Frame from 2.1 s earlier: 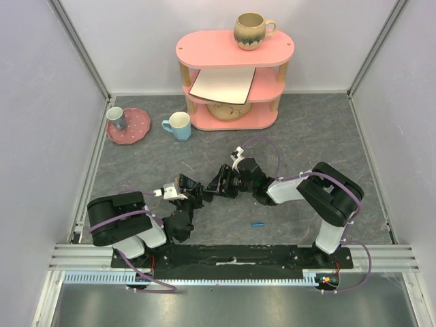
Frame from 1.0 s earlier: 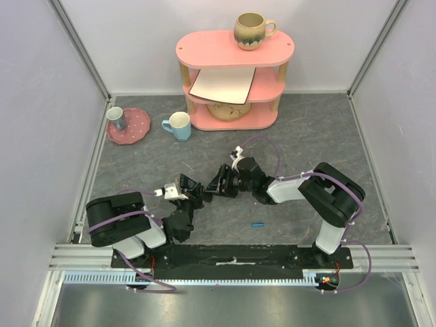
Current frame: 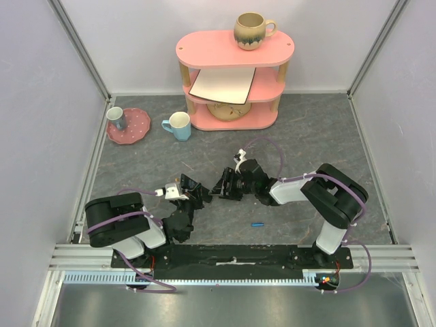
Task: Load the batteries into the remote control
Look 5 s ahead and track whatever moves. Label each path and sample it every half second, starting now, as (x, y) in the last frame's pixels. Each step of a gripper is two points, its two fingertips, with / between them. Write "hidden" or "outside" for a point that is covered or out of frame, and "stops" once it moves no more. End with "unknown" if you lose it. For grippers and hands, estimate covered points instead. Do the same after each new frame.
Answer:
robot's right gripper: (210, 193)/(219, 196) (212, 192)/(223, 196) (206, 188)/(215, 192) (205, 191)/(214, 194) (204, 191)/(212, 193) (204, 191)/(211, 193) (204, 191)/(210, 192) (208, 192)/(214, 194) (211, 193)/(221, 196) (202, 192)/(213, 194) (203, 192)/(212, 194)

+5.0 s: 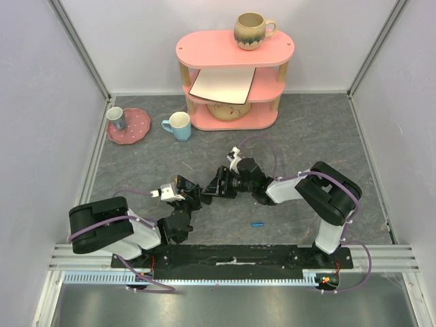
black remote control: (194, 190) (193, 190) (193, 189) (191, 189) (194, 198) (199, 210) (201, 217) (207, 208) (207, 200) (204, 193) (207, 188)
robot's left gripper: (195, 185)/(198, 184) (193, 185)/(196, 184) (193, 185)/(196, 184) (193, 183)/(195, 182) (198, 190)/(200, 191) (213, 212)/(213, 215) (212, 213)/(212, 217) (211, 209)/(212, 213) (209, 195)/(212, 195) (206, 189)/(209, 189) (209, 183)/(212, 183)
robot's right gripper: (203, 193)/(212, 195) (204, 192)/(210, 193) (211, 200)/(215, 201) (216, 176)/(227, 173) (236, 178)/(250, 172) (240, 188)/(253, 178) (243, 186)/(257, 176) (243, 183)/(260, 174) (240, 181)/(259, 176) (229, 189)/(243, 186) (220, 190)/(232, 187)

